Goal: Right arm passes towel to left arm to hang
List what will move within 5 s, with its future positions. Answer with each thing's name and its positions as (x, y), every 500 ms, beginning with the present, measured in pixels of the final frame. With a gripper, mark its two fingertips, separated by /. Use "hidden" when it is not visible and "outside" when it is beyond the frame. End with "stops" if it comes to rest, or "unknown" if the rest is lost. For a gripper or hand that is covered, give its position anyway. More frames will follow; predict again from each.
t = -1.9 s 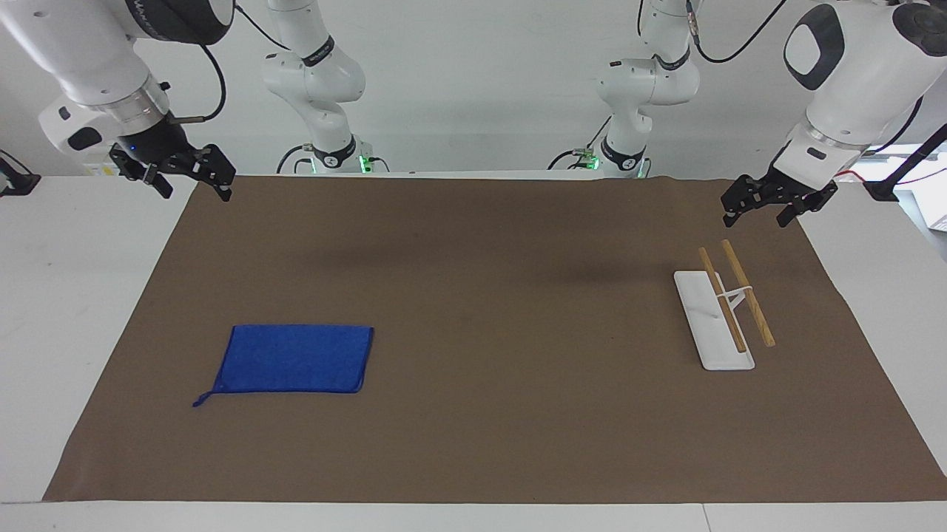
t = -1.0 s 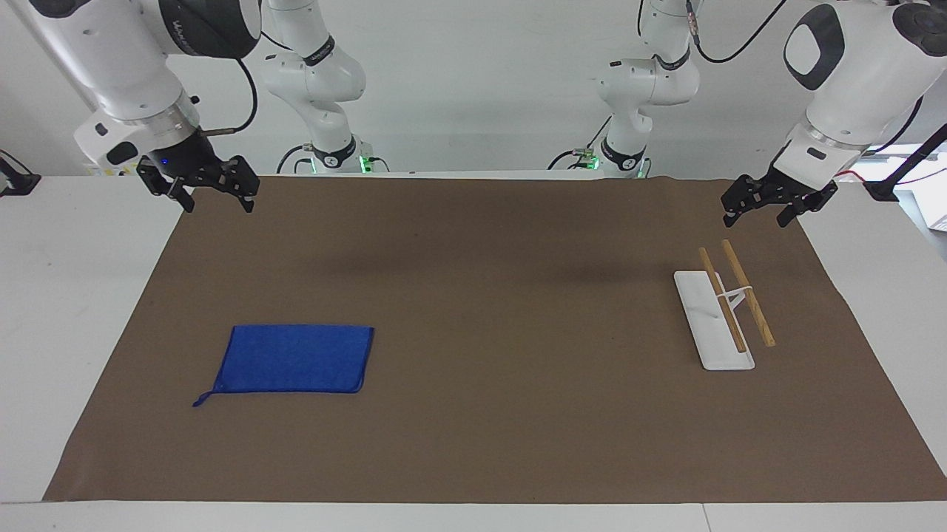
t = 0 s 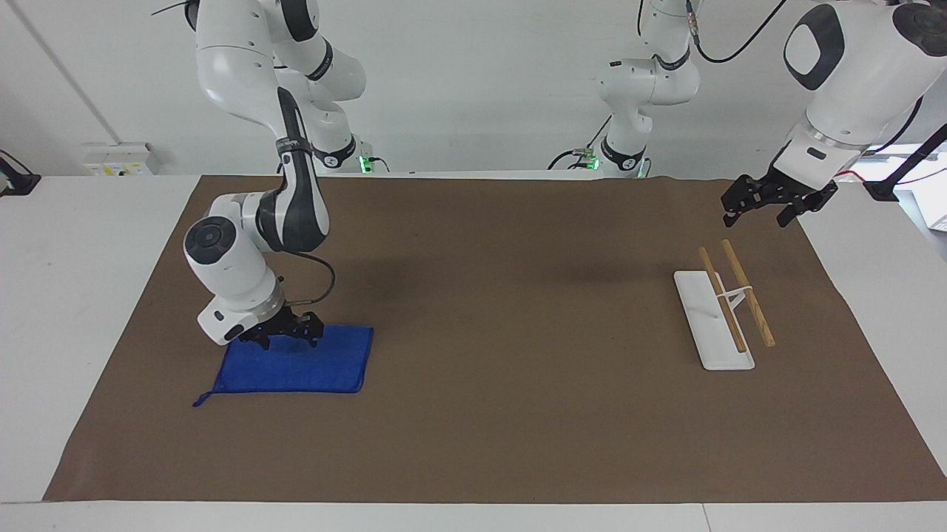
blue towel: (294, 359) (294, 359) (294, 359) (295, 359) (307, 357) (348, 349) (405, 326) (462, 302) (519, 278) (555, 265) (559, 266)
robot's left gripper: (731, 222)/(781, 221) (731, 222)/(781, 221) (731, 222)/(781, 221) (731, 222)/(781, 221) (731, 222)/(781, 221) (725, 218)/(774, 217) (691, 224)/(733, 209) (691, 224)/(732, 209) (684, 229)/(722, 211) stops
robot's right gripper: (269, 346)/(313, 344) (279, 343)/(320, 342) (279, 342)/(321, 339) (282, 340)/(319, 338) (298, 340)/(305, 339) (350, 319)/(353, 319) (462, 265)/(465, 266) (525, 244)/(527, 244) (550, 243)/(552, 244) (557, 242)/(559, 242) (559, 243)/(562, 243)

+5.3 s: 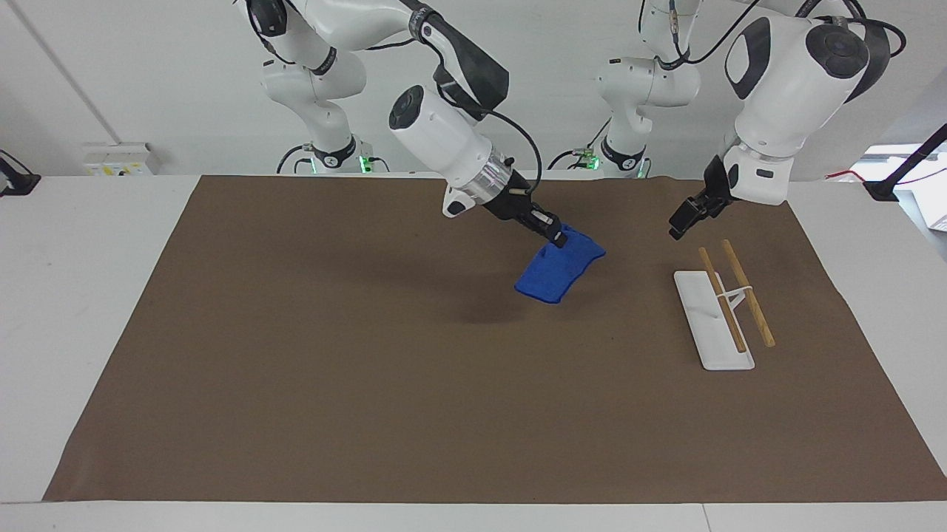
blue towel: (559, 266) (559, 266) (559, 266) (559, 266) (558, 266) (556, 266) (556, 266) (554, 274) (589, 277) (643, 277) (687, 294)
robot's left gripper: (678, 235)/(711, 214) (685, 227)/(716, 203) (654, 254)/(670, 224) (611, 256)/(614, 224) (607, 260)/(609, 240) (599, 265)/(601, 248) (599, 259)/(599, 259) (600, 259)/(600, 259) (610, 246)/(610, 245) (686, 235)/(686, 235) (749, 251)/(749, 250)
robot's right gripper: (559, 243)/(562, 244) (559, 243)/(561, 244) (559, 243)/(561, 244) (559, 243)/(561, 244) (559, 243)/(561, 244) (559, 243)/(561, 244) (559, 243)/(561, 244) (557, 242)/(563, 245) (479, 275)/(512, 284) (274, 296)/(325, 301) (169, 201)/(225, 216)

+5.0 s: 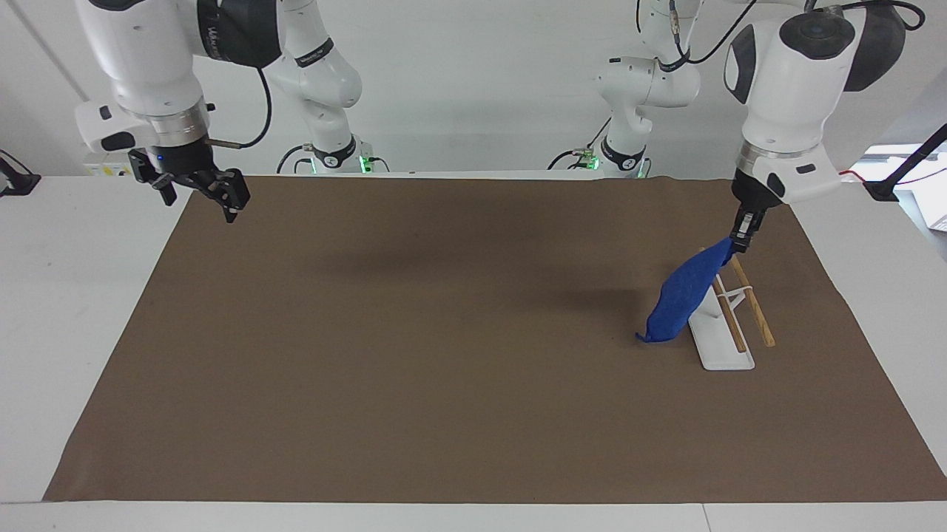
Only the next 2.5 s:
blue towel: (684, 293) (756, 313) (747, 315) (742, 314) (741, 316) (731, 324)
robot's left gripper: (744, 249)/(745, 249) (835, 269)/(835, 269) (825, 268)/(825, 267) (814, 268)/(814, 267) (812, 268)/(813, 268) (807, 279)/(813, 260)
robot's right gripper: (172, 202)/(228, 217) (178, 193)/(233, 204) (174, 188)/(229, 197) (177, 183)/(231, 190) (181, 182)/(235, 189) (190, 184)/(242, 189)

